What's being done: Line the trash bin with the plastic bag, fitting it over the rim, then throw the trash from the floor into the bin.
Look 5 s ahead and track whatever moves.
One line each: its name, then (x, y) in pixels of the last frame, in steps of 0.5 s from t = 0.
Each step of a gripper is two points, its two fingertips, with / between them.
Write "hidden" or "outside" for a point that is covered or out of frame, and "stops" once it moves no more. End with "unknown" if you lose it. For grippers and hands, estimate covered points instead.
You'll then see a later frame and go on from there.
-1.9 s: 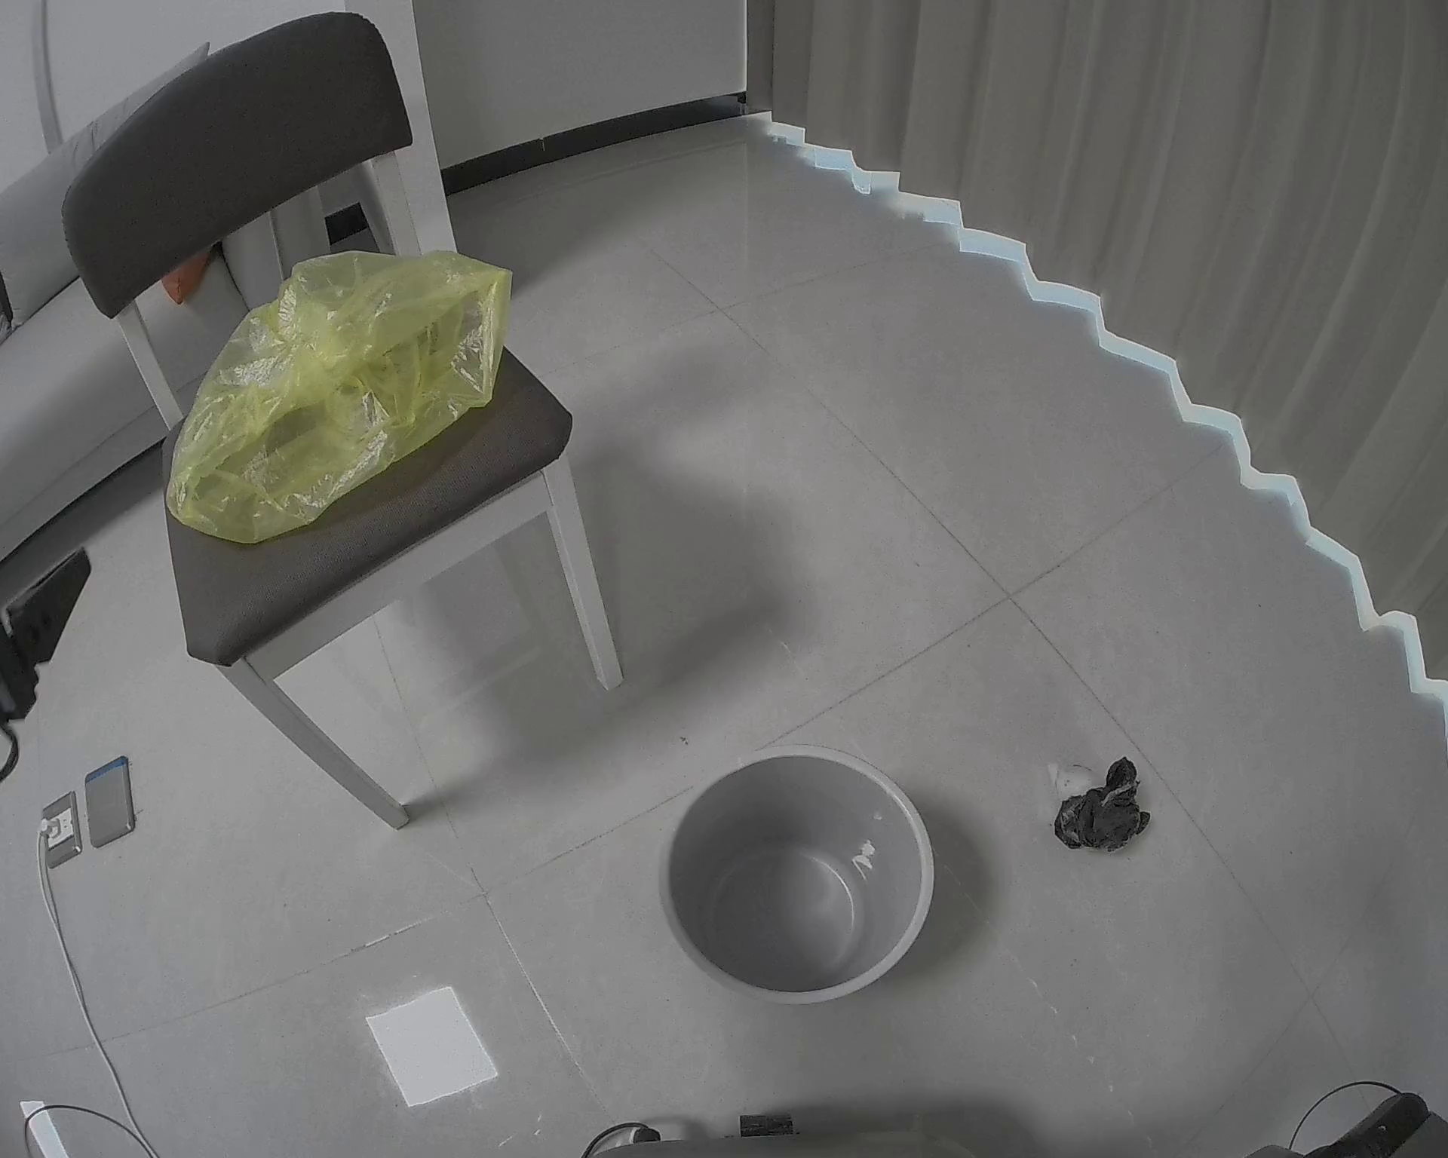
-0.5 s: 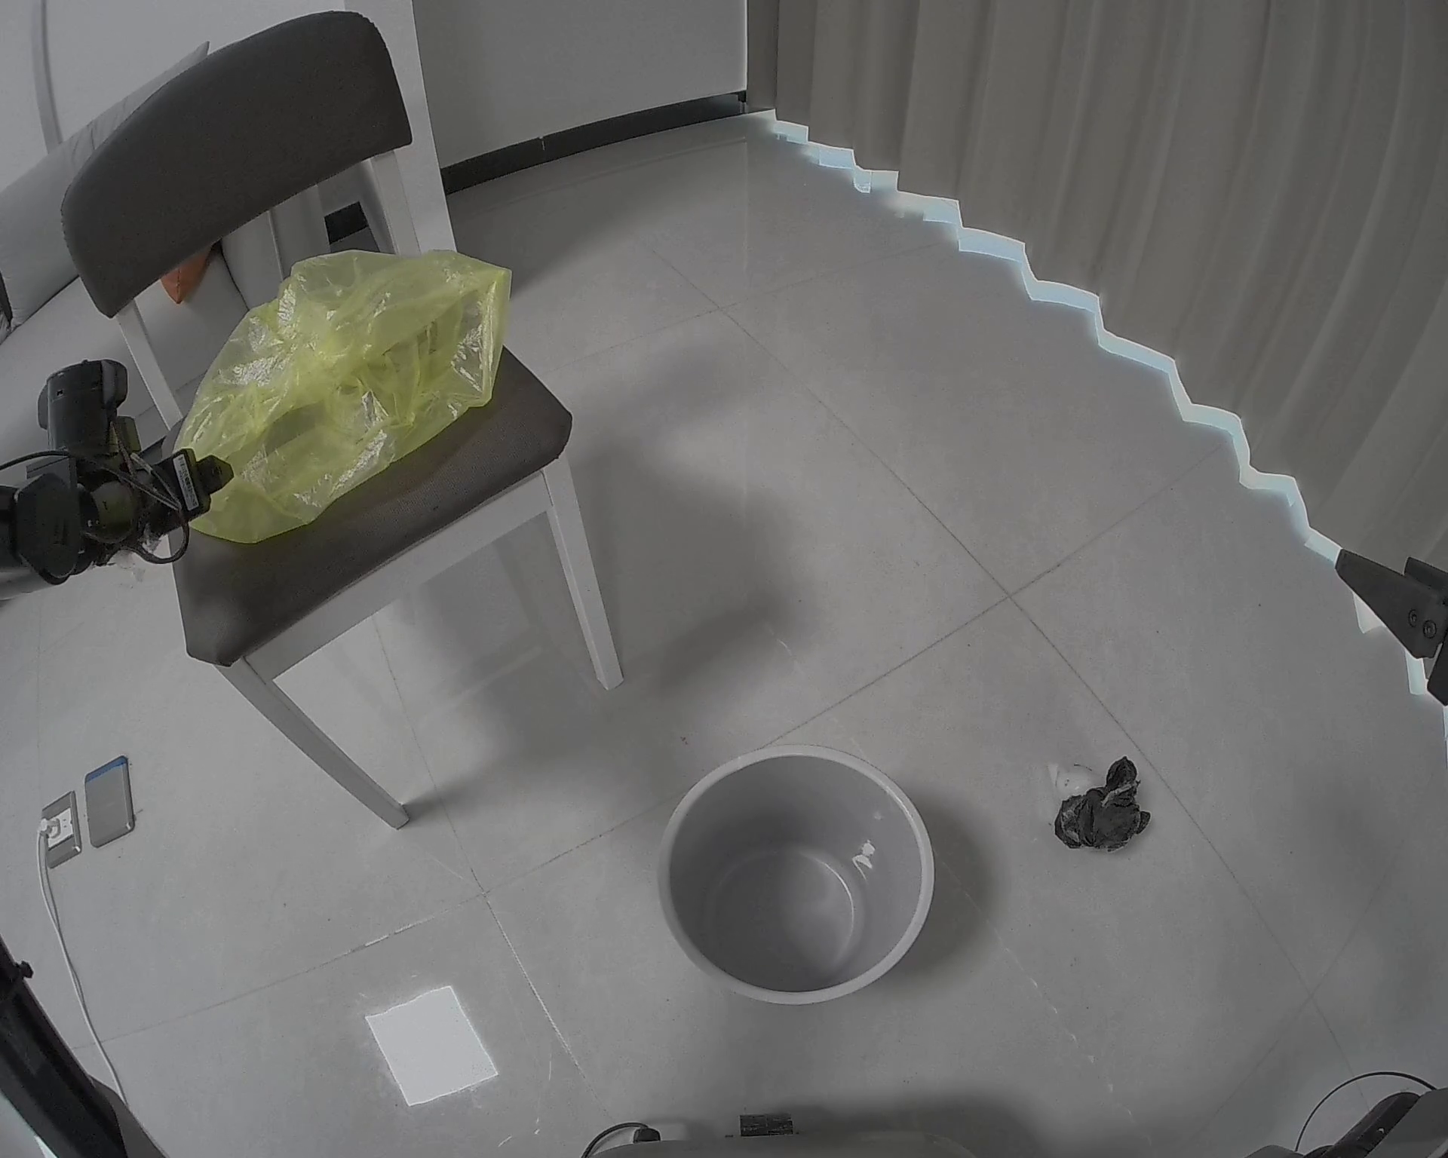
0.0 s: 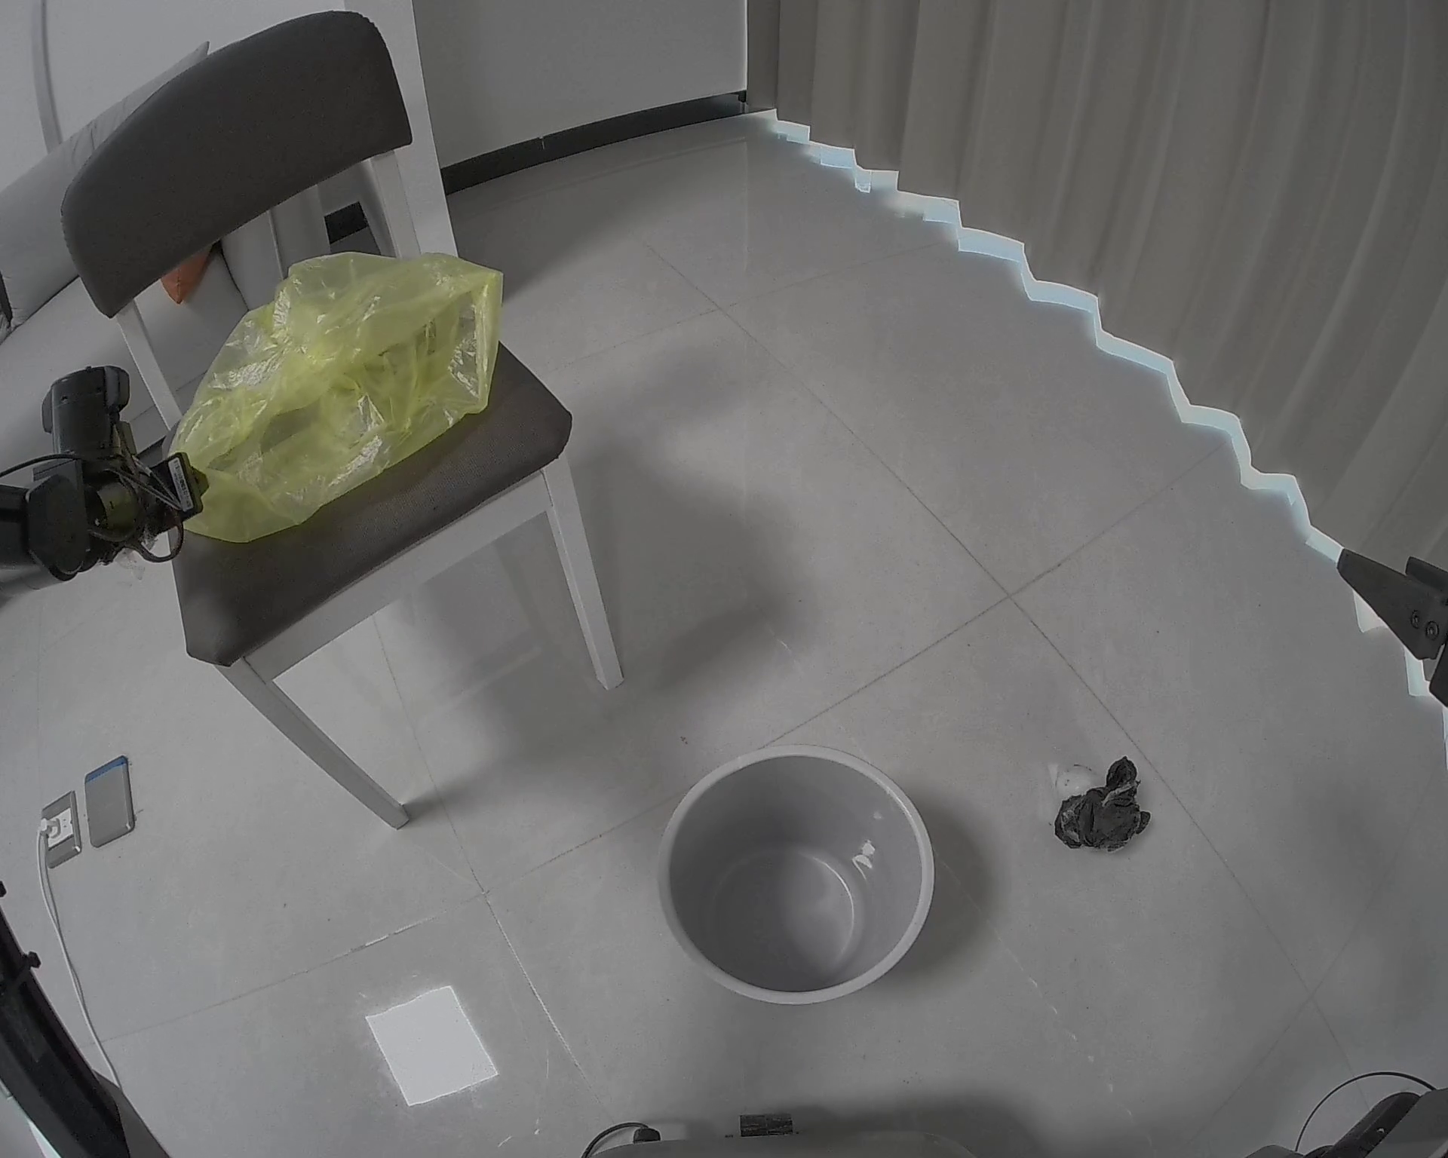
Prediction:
yellow plastic bag: (337, 389) (346, 384) (518, 433) (689, 483) (754, 489) (755, 476) (768, 487) (794, 529) (846, 651) (867, 760) (858, 843)
robot's left gripper: (151, 521)/(206, 493) (223, 418)/(227, 416) (516, 196)/(523, 195) (576, 263)/(584, 264) (659, 293)/(669, 295) (669, 247)/(679, 249) (665, 216)/(675, 217) (670, 199)/(681, 200) (683, 528)/(692, 529) (714, 739)/(722, 739) (741, 832)/(748, 832)
robot's right gripper: (1346, 558)/(1410, 567) (1352, 506)/(1409, 519) (1288, 379)/(1350, 406) (1170, 302)/(1246, 347) (1100, 390)/(1186, 423) (968, 533)/(1062, 550) (949, 572)/(1040, 590) (967, 620)/(972, 620) (1002, 667)/(1007, 667) (1015, 744)/(1019, 743) (970, 814)/(975, 813)

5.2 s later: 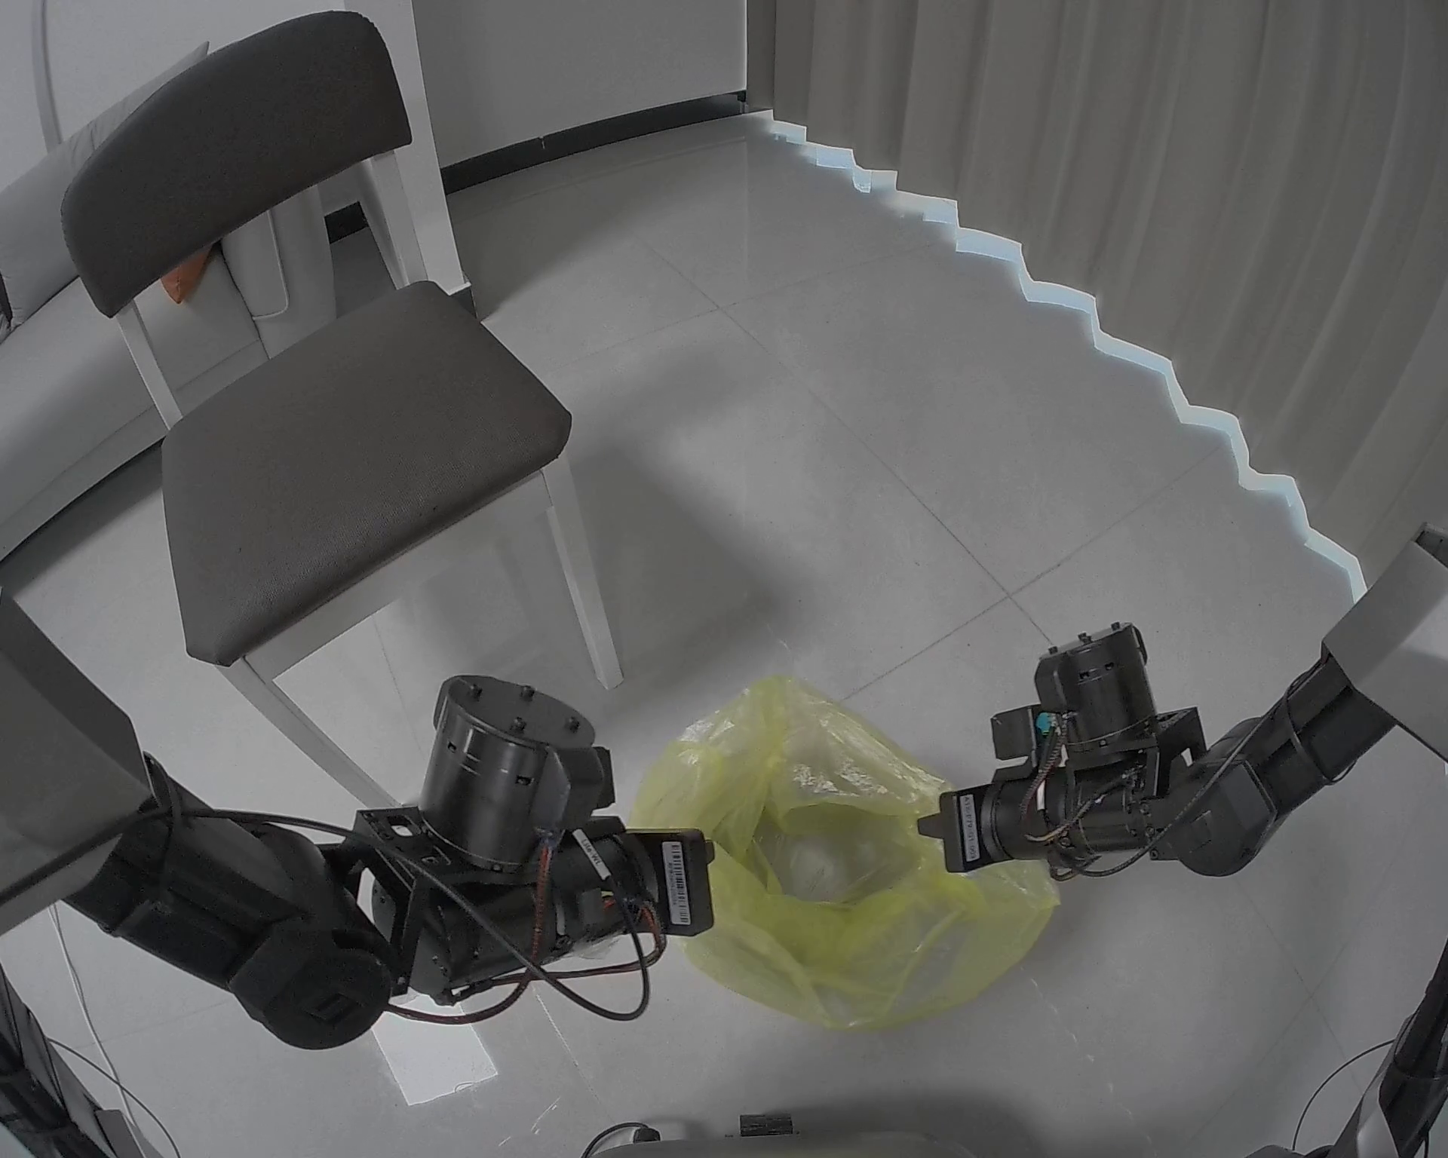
yellow plastic bag: (835, 859) (823, 857) (810, 893) (795, 914) (799, 897) (795, 895) (790, 903) stops
robot's left gripper: (704, 858)/(711, 858) (685, 849)/(691, 849) (683, 906)/(688, 906) (635, 941)/(641, 941) (655, 899)/(661, 899) (639, 899)/(645, 899) (642, 902)/(648, 902) (577, 898)/(682, 903) (561, 830)/(669, 843) (557, 819)/(667, 834) (555, 820)/(665, 834)
robot's right gripper: (924, 827)/(928, 826) (918, 826)/(922, 826) (935, 852)/(939, 851) (920, 896)/(925, 895) (923, 865)/(927, 865) (938, 845)/(942, 845) (911, 847)/(986, 834) (857, 811)/(948, 787) (845, 832)/(924, 767) (832, 848)/(901, 772) (871, 811)/(875, 807)

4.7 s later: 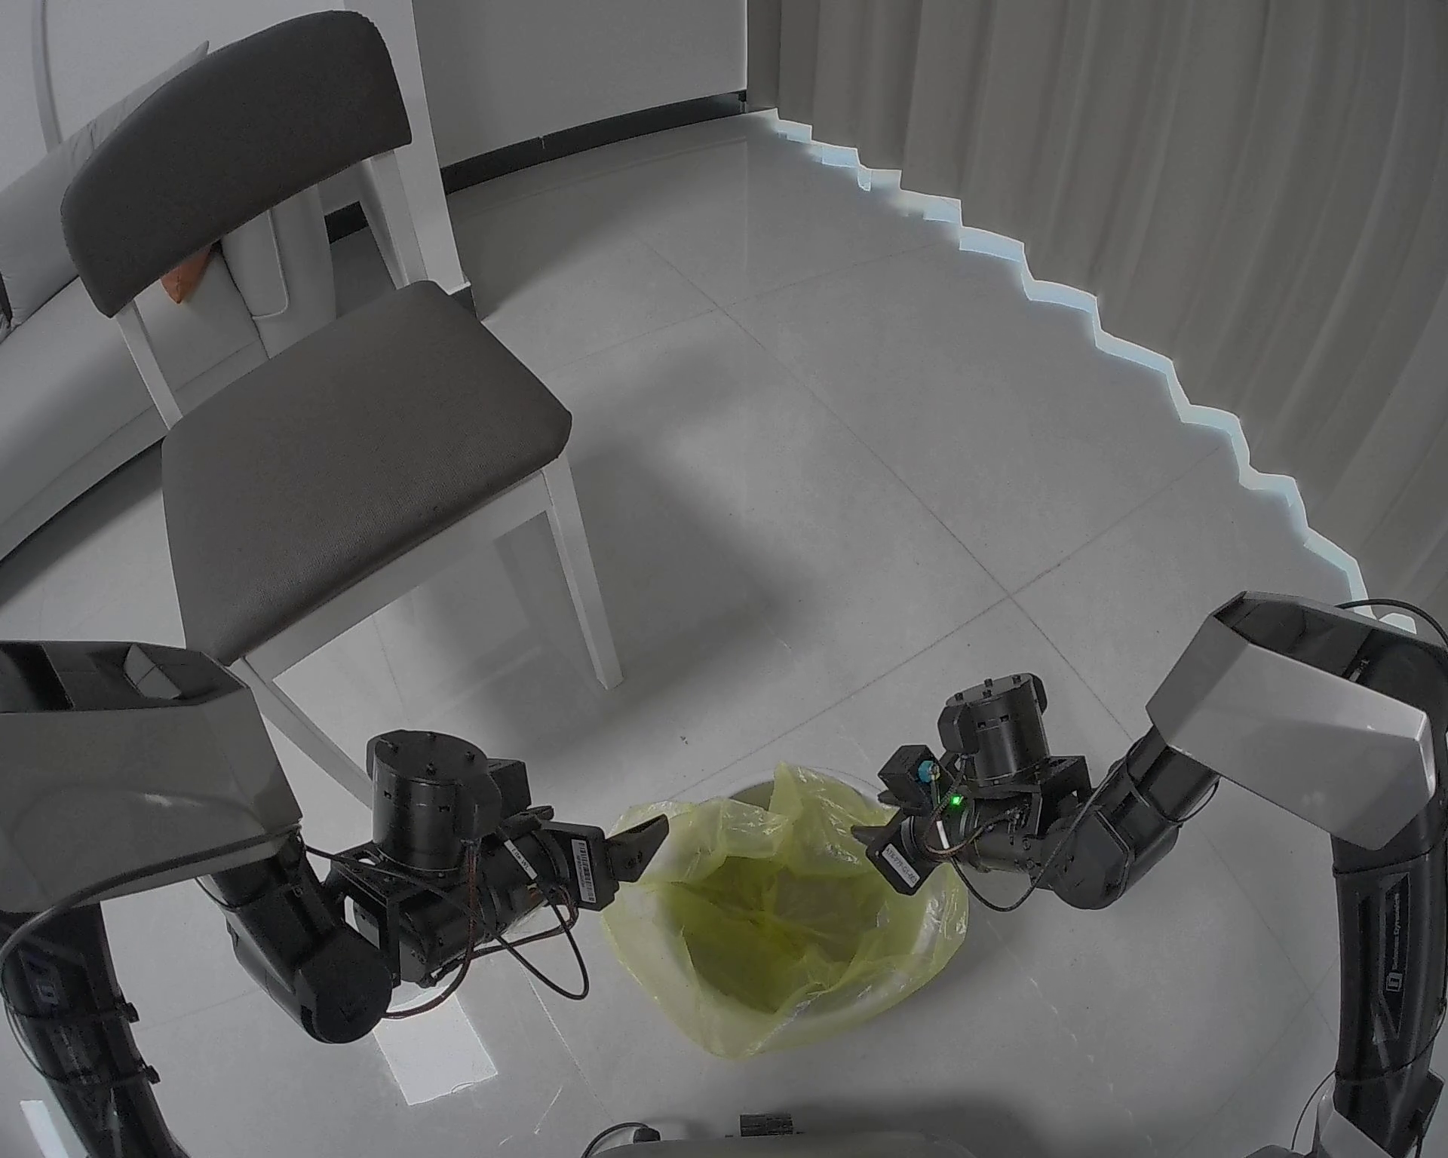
yellow plastic bag: (785, 907) (783, 901) (788, 889) (790, 881) (791, 875) (789, 880) stops
robot's left gripper: (555, 819)/(664, 833) (552, 817)/(662, 831) (546, 819)/(656, 833) (532, 827)/(643, 842) (526, 834)/(637, 851) (535, 829)/(643, 843) (549, 849)/(657, 865) (572, 851)/(675, 867) (561, 843)/(658, 855) (547, 826)/(639, 832) (563, 836)/(653, 843)
robot's right gripper: (856, 831)/(882, 802) (876, 780)/(880, 777) (889, 704)/(892, 700) (882, 675)/(886, 671) (885, 688)/(888, 685) (896, 724)/(899, 721) (877, 783)/(881, 779) (865, 785)/(916, 744) (908, 809)/(993, 748) (939, 856)/(1021, 796) (944, 856)/(1024, 799)

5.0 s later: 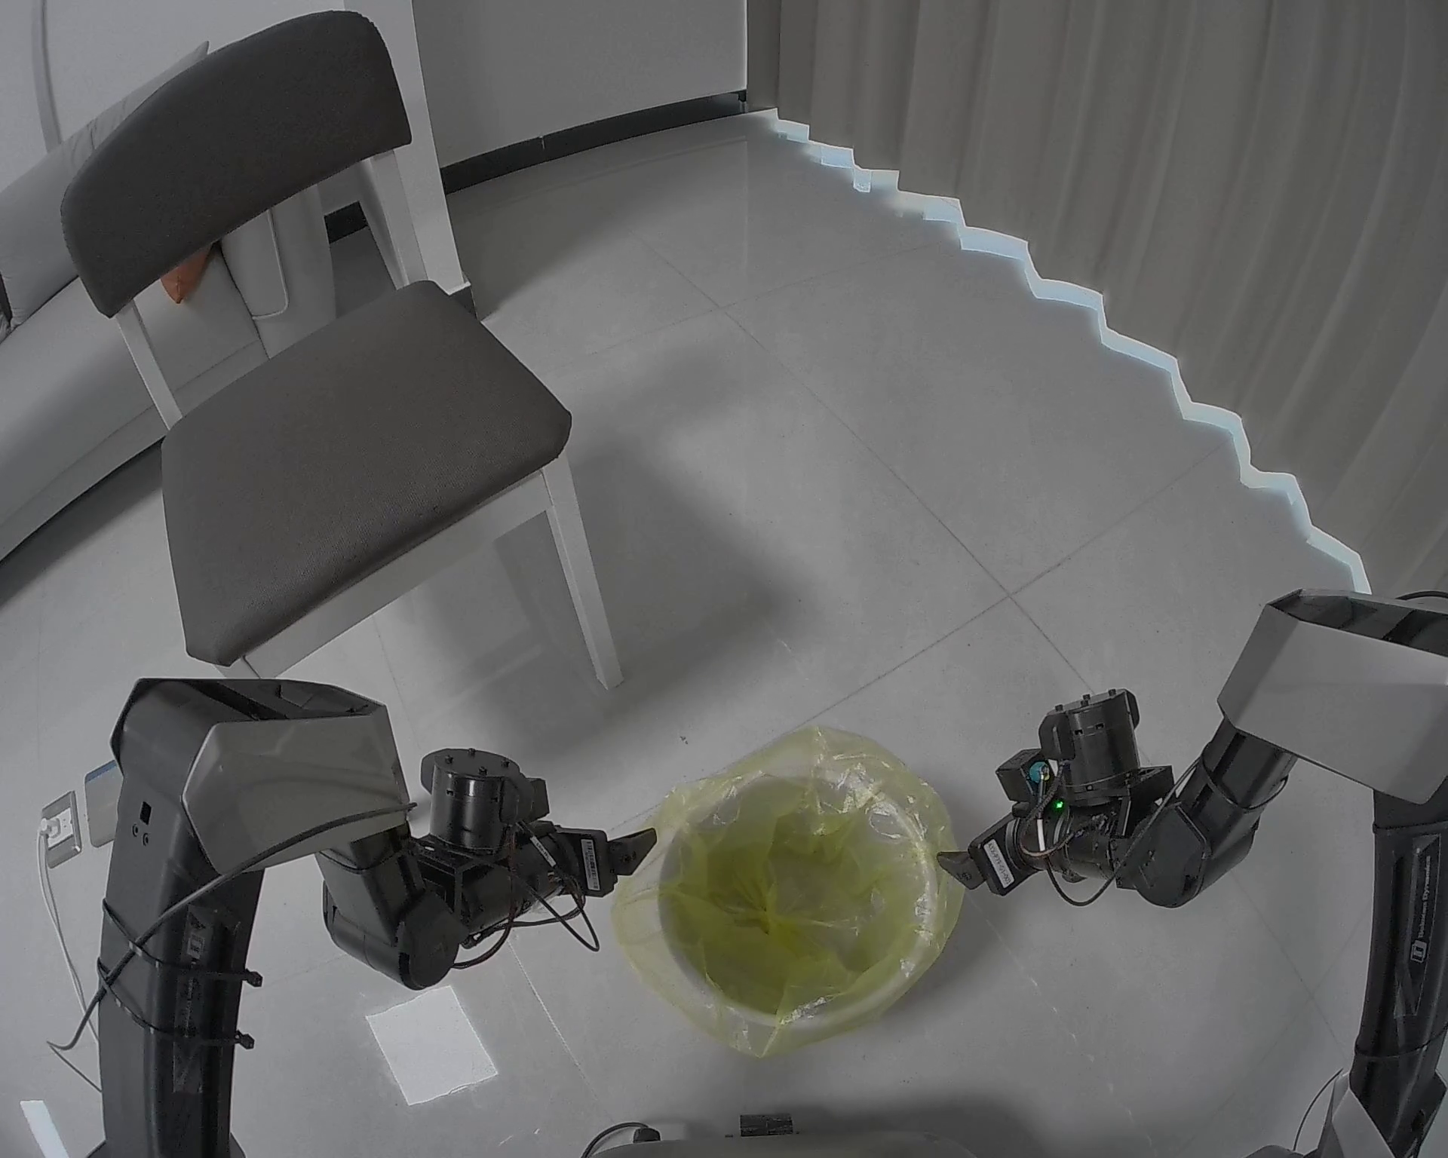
crumpled black and white trash: hidden hidden hidden (1100, 807) (1100, 807) (1100, 807) (1100, 807) (1100, 808) (1104, 811) (1122, 787) (1061, 706)
robot's left gripper: (563, 836)/(653, 843) (564, 860)/(652, 867) (545, 834)/(635, 839) (530, 835)/(621, 841) (521, 840)/(612, 845) (526, 844)/(617, 851) (535, 850)/(626, 858) (544, 853)/(636, 861) (529, 849)/(621, 855) (515, 837)/(606, 842) (487, 806)/(579, 809)
robot's right gripper: (944, 856)/(1024, 799) (929, 870)/(1007, 816) (979, 840)/(1059, 791) (1060, 813)/(1135, 772) (1076, 797)/(1146, 762) (1085, 792)/(1152, 759) (1090, 785)/(1154, 751) (1085, 802)/(1148, 769) (1116, 795)/(1119, 793) (1139, 763)/(1142, 762) (1081, 678)/(1085, 675)

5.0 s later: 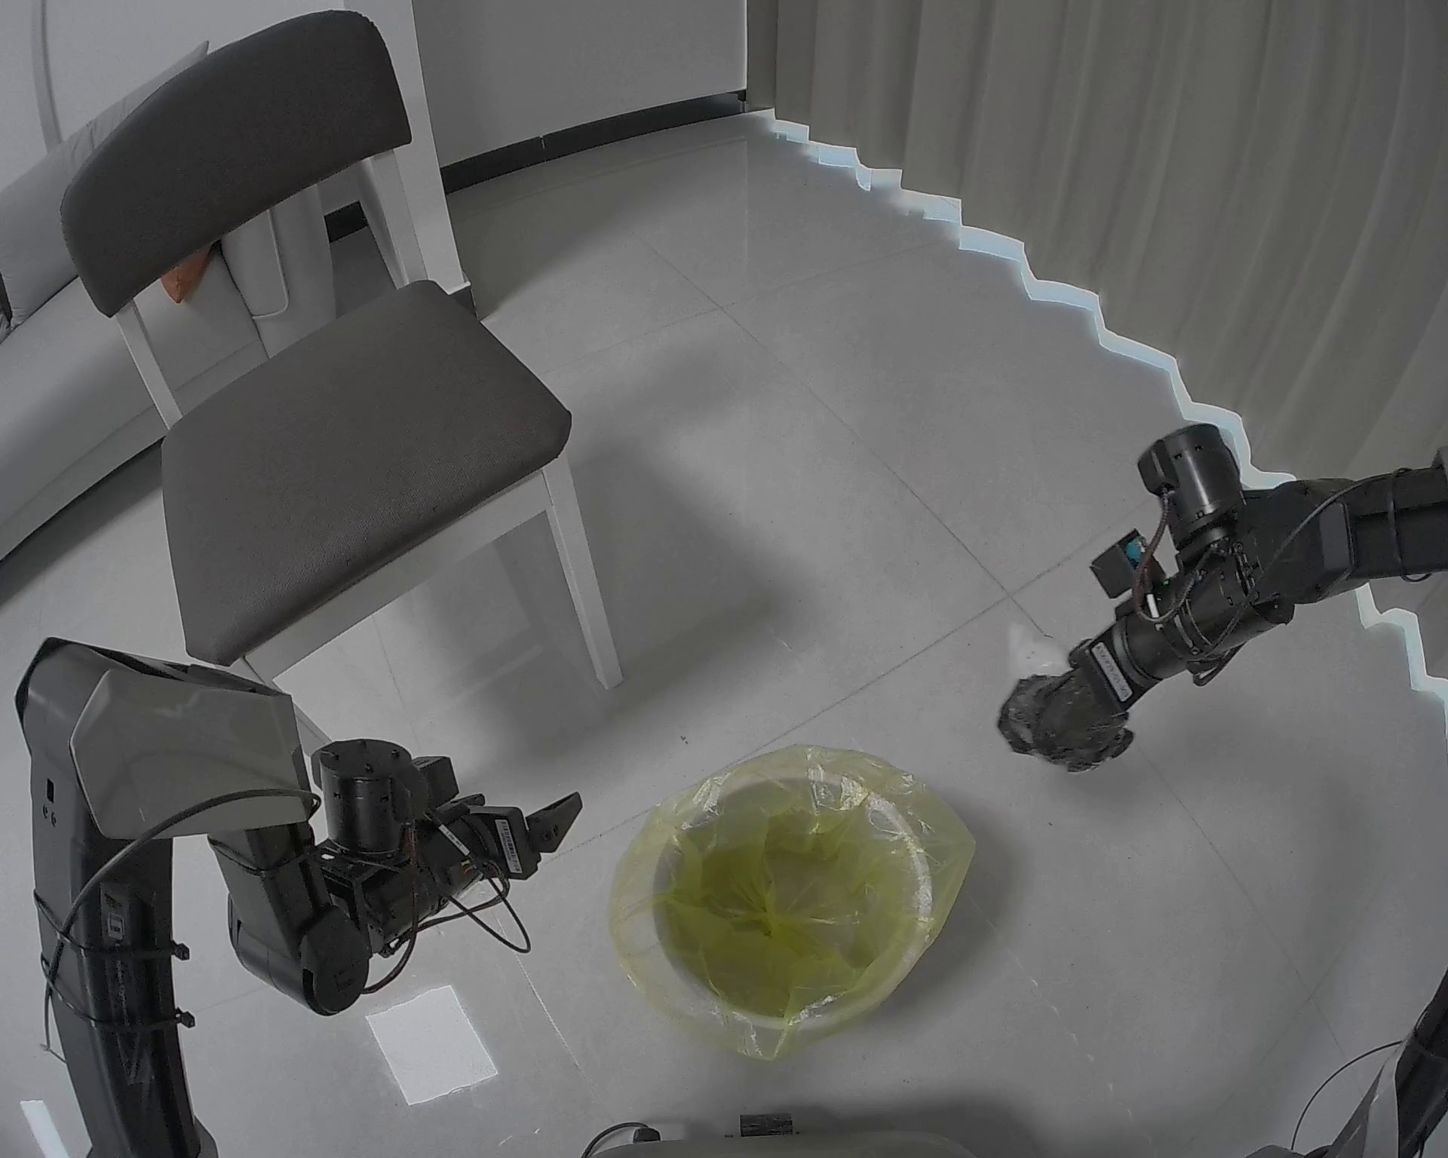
crumpled black and white trash: (1061, 706) (837, 805) (821, 857) (814, 906) (811, 919) (796, 928) (783, 939) (779, 948) (796, 941) stops
robot's left gripper: (487, 806)/(579, 809) (443, 783)/(536, 784) (419, 779)/(513, 779) (406, 778)/(499, 777) (408, 776)/(501, 775) (409, 784)/(502, 783) (414, 795)/(506, 795) (412, 801)/(505, 801) (413, 812)/(505, 812) (406, 817)/(500, 818) (401, 816)/(496, 817)
robot's right gripper: (1081, 678)/(1085, 675) (875, 775)/(879, 770) (834, 882)/(838, 877) (819, 886)/(822, 881) (817, 904)/(821, 899) (794, 914)/(798, 910) (780, 919)/(783, 915) (781, 931)/(791, 920) (764, 963)/(827, 887) (768, 951)/(835, 870) (780, 934)/(837, 839)

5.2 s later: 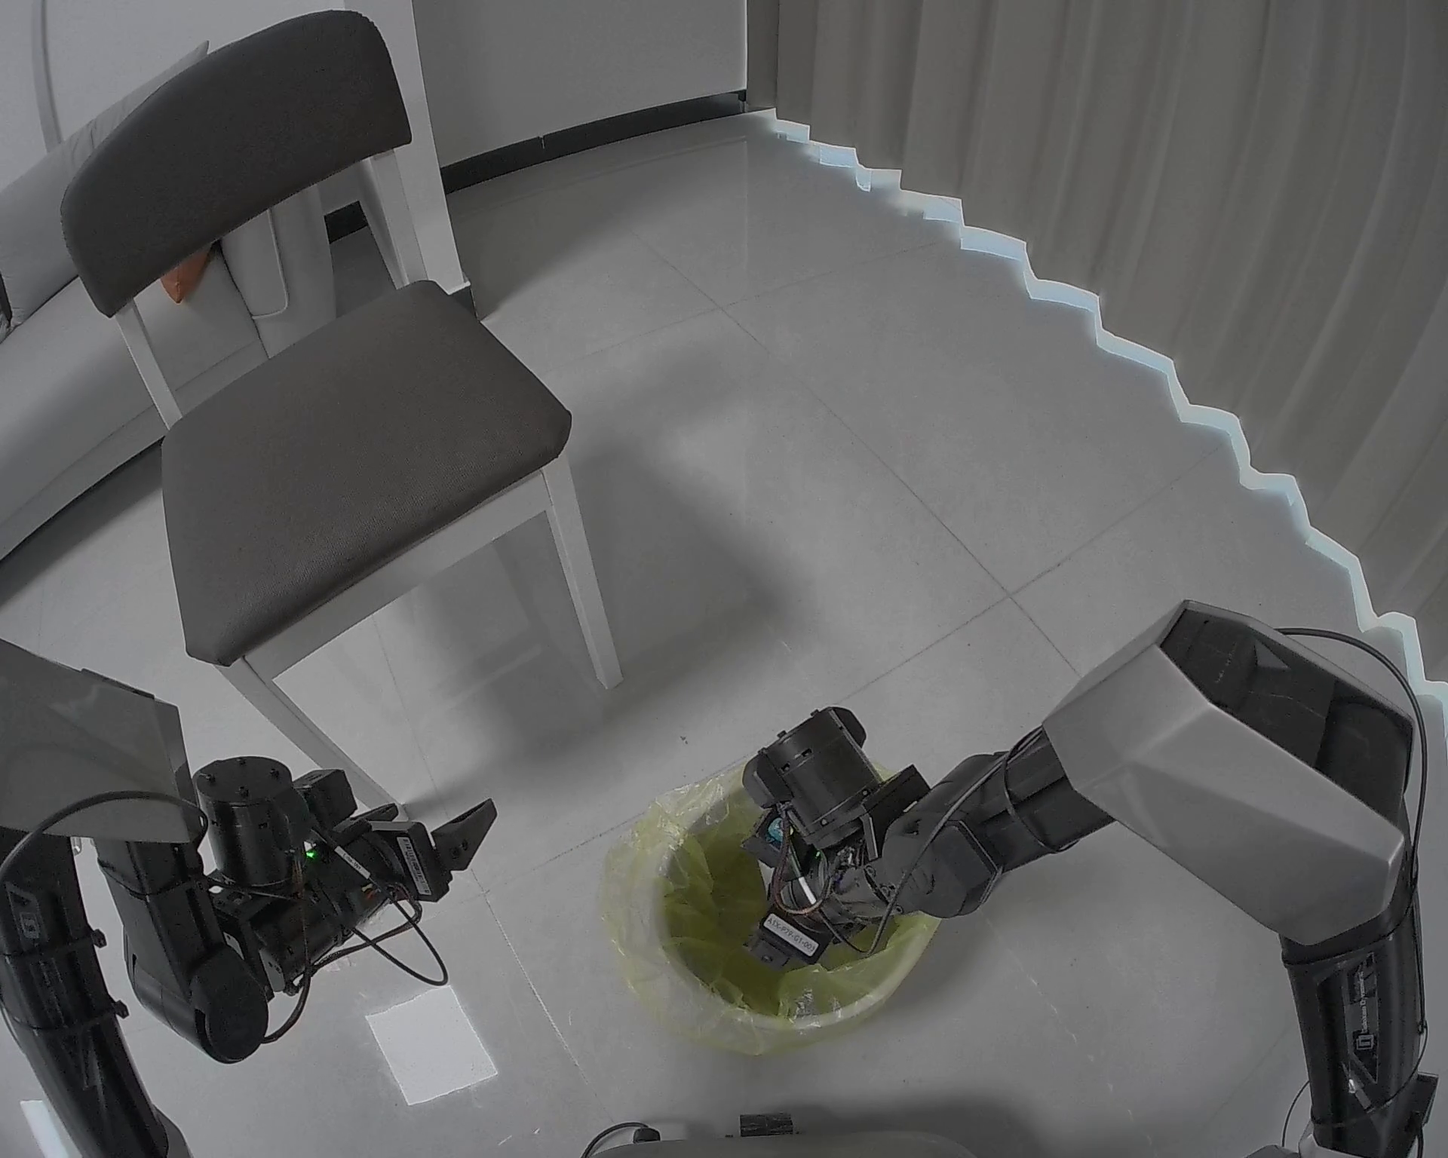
robot's left gripper: (400, 816)/(494, 817) (400, 815)/(494, 816) (396, 817)/(491, 818) (405, 821)/(500, 822) (409, 822)/(504, 824) (402, 815)/(498, 819) (376, 811)/(477, 829) (368, 815)/(469, 832) (365, 824)/(465, 839) (373, 815)/(474, 832) (381, 814)/(483, 831)
robot's right gripper: (754, 942)/(819, 852) (760, 940)/(840, 855) (723, 959)/(806, 875) (732, 947)/(815, 854) (711, 961)/(800, 874) (769, 892)/(865, 810) (893, 810)/(994, 735) (920, 848)/(1006, 785) (917, 859)/(999, 799) (927, 827)/(1012, 768) (934, 829)/(1017, 772)

